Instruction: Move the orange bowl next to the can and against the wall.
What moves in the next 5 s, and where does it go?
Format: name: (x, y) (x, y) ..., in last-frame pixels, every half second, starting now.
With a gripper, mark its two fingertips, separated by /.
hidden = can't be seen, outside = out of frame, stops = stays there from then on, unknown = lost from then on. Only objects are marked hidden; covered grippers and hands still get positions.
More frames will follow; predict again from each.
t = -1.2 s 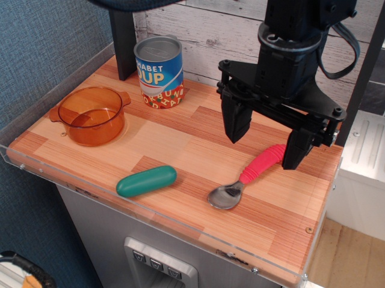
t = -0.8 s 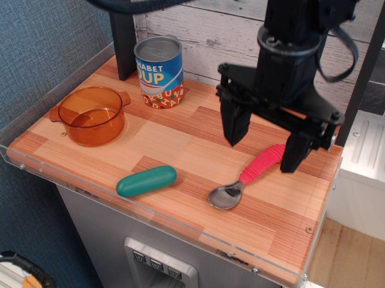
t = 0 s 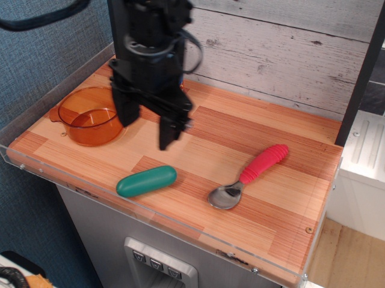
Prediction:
orange translucent bowl: (91, 116) (91, 116) (91, 116) (91, 116) (88, 118) (78, 119) (105, 114) (158, 109) (208, 108) (229, 108) (234, 114)
black robot gripper: (126, 125)/(164, 148) (95, 119)/(125, 138) (92, 122)/(120, 141) (93, 129)/(116, 144) (102, 137)/(109, 140) (97, 136)/(103, 139) (128, 132)/(134, 135) (180, 129)/(186, 132) (226, 128)/(233, 131) (244, 128)/(252, 133) (242, 125)/(262, 140)

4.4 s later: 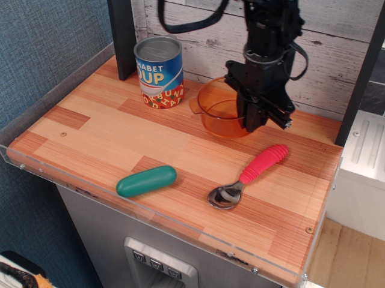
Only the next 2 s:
orange translucent bowl: (229, 107) (233, 112) (237, 118) stops
black robot gripper: (244, 128)/(250, 131) (242, 125)/(260, 138) (241, 122)/(269, 145) (226, 98)/(261, 121) (178, 83)/(216, 104)

